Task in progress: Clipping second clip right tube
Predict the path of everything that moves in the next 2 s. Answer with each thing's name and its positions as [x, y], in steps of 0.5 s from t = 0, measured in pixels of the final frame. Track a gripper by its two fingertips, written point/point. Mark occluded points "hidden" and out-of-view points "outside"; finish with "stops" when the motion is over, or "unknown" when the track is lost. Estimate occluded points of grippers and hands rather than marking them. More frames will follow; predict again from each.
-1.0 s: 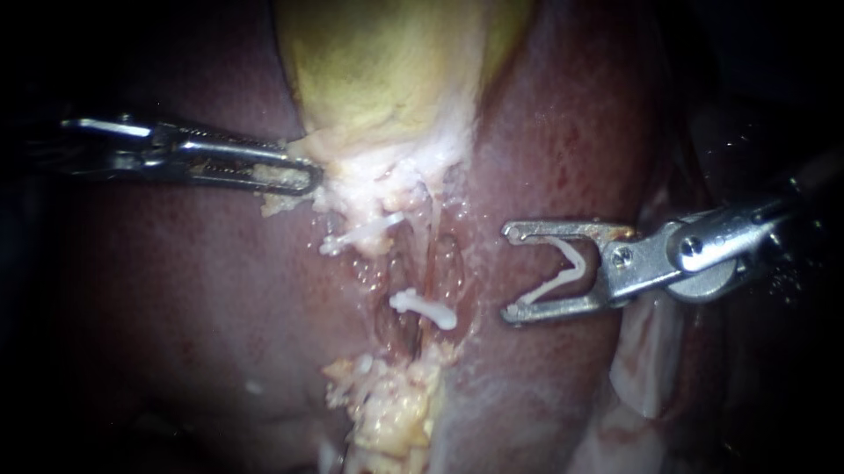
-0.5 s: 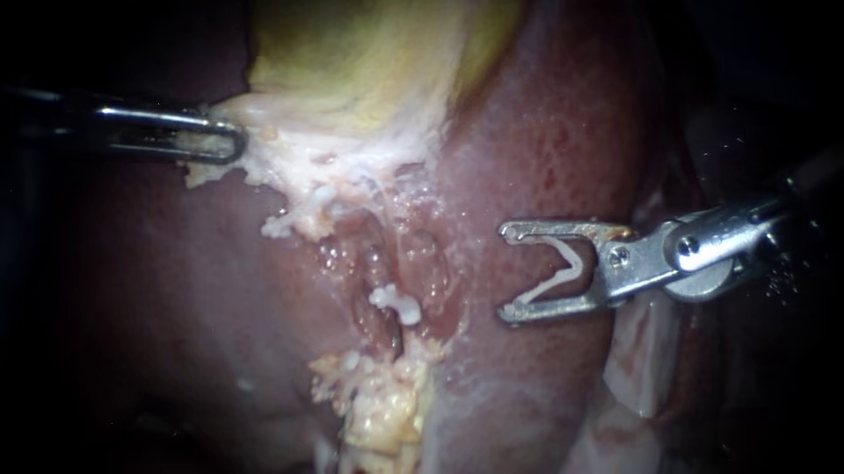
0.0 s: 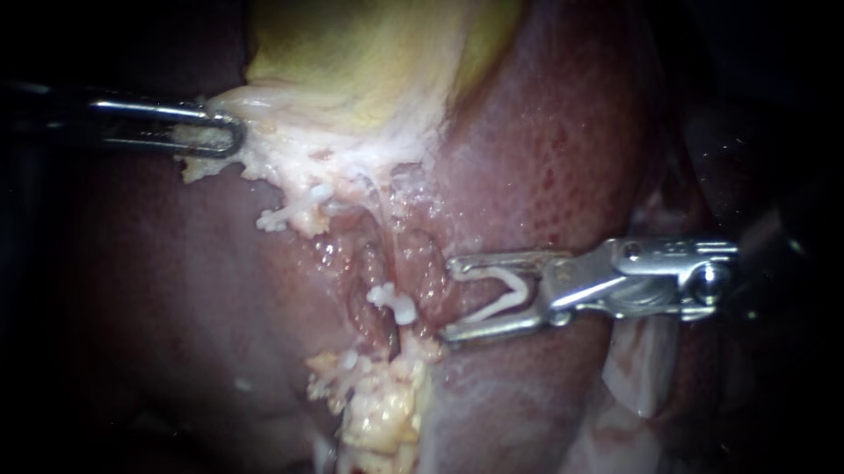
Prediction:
white surgical clip: [489, 296] [426, 278] [402, 275] [399, 293] [396, 305]
right gripper: [448, 265]/[442, 334] [392, 252]/[374, 311] [367, 249]/[355, 304] [363, 269]/[351, 323] [357, 283]/[351, 336]

